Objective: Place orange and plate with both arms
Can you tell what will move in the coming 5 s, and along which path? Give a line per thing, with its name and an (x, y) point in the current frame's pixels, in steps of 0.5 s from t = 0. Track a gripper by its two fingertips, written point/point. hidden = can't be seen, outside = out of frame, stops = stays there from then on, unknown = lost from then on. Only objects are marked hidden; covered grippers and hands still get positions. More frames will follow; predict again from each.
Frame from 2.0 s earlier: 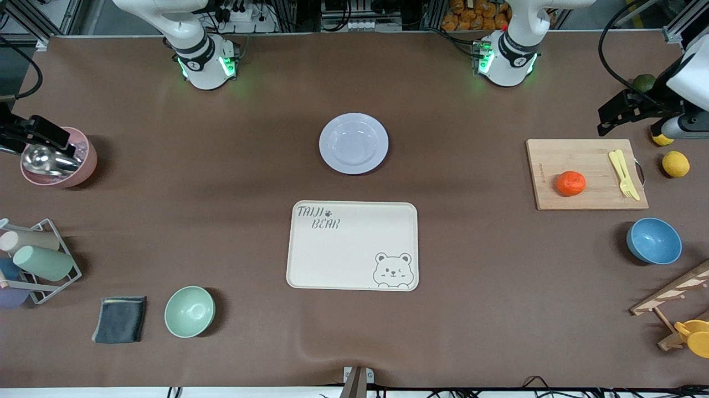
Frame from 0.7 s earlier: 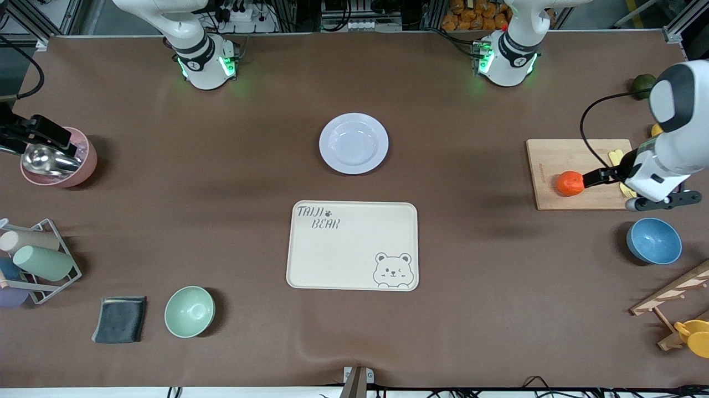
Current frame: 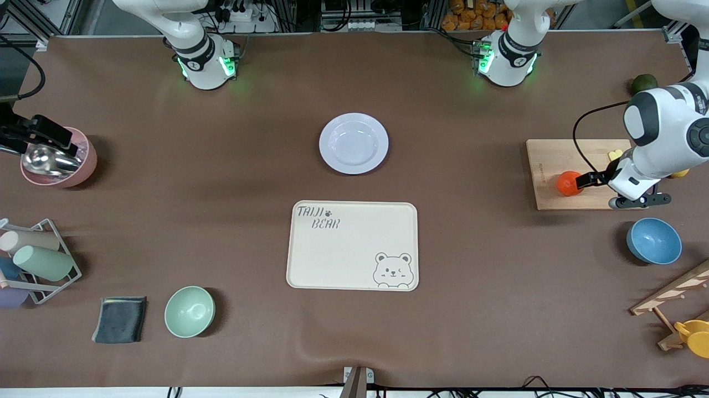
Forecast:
orange: (571, 184) (571, 184) (571, 184) (571, 184) (566, 184) (538, 190) (495, 184) (428, 161) hidden (351, 145) (351, 145)
robot's left gripper: (580, 187)/(611, 184) (570, 185)/(600, 183) (566, 184)/(596, 181) (562, 184)/(591, 181) (561, 185)/(582, 184) (545, 193)/(568, 194) (482, 181)/(507, 183) (383, 145)/(408, 142) (355, 134)/(377, 128) (344, 145)/(364, 139) (333, 150)/(359, 141)
robot's right gripper: (28, 149)/(74, 152) (30, 149)/(76, 152) (30, 150)/(76, 152) (41, 151)/(88, 152) (51, 152)/(97, 152) (55, 153)/(101, 153) (52, 153)/(98, 153) (58, 156)/(103, 155) (66, 157)/(110, 156) (67, 158)/(111, 157) (86, 152)/(126, 149)

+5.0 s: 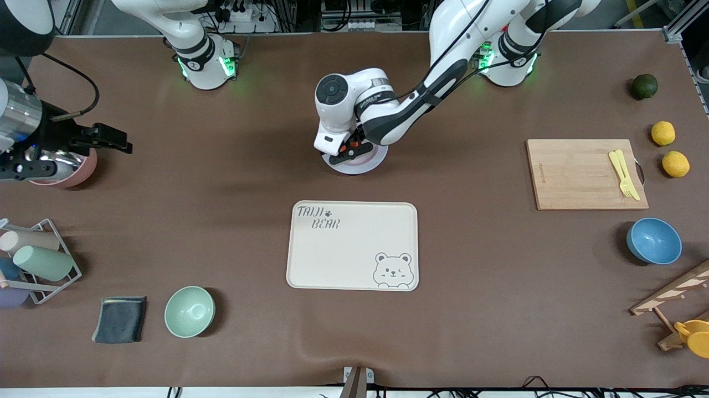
orange: (351, 145) (351, 145) (351, 145) (351, 145) (351, 145) (351, 145) (352, 145) (353, 145) (358, 146) (366, 147) (358, 163)
white plate: (353, 144) (353, 144) (353, 144) (353, 144) (353, 144) (354, 144) (355, 144) (356, 144) (359, 145) (363, 146) (351, 160)
robot's left gripper: (332, 152)/(357, 142) (377, 192)/(409, 174) (464, 218)/(505, 203) (464, 218)/(505, 203) (500, 224)/(545, 212) (557, 209)/(606, 201) (600, 184)/(647, 178) (593, 178)/(638, 172) stops
robot's right gripper: (89, 151)/(129, 149) (153, 145)/(182, 141) (229, 144)/(254, 139) (265, 138)/(289, 134) (296, 135)/(317, 134) (309, 136)/(328, 133) (318, 136)/(334, 133) (325, 133)/(341, 131) (340, 128)/(344, 127) (342, 129)/(344, 129) (337, 138)/(338, 138)

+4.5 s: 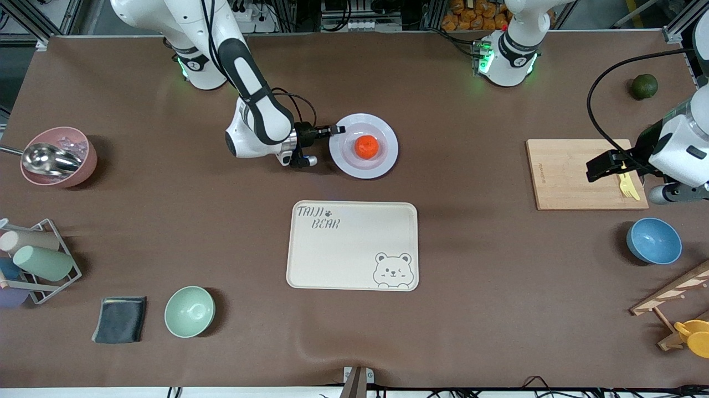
orange: (367, 147) (358, 164) (352, 186) (356, 224) (370, 242) (370, 247) stops
white plate: (363, 146) (351, 160) (342, 180) (346, 217) (360, 235) (362, 240) stops
robot's left gripper: (590, 178)/(636, 172) (589, 180)/(635, 174) (588, 183)/(634, 178) (586, 185)/(631, 180) (583, 187)/(628, 182) (593, 183)/(639, 177) (602, 172)/(651, 163) (602, 166)/(648, 161) (600, 167)/(645, 162) (595, 155)/(641, 150) (594, 149)/(641, 144)
robot's right gripper: (342, 129)/(344, 129) (336, 139)/(337, 138) (318, 158)/(319, 158) (326, 199)/(327, 199) (341, 214)/(341, 214) (341, 218)/(342, 218) (334, 223)/(338, 220) (301, 232)/(310, 223) (237, 223)/(251, 209) (158, 209)/(176, 192) (110, 181)/(142, 170)

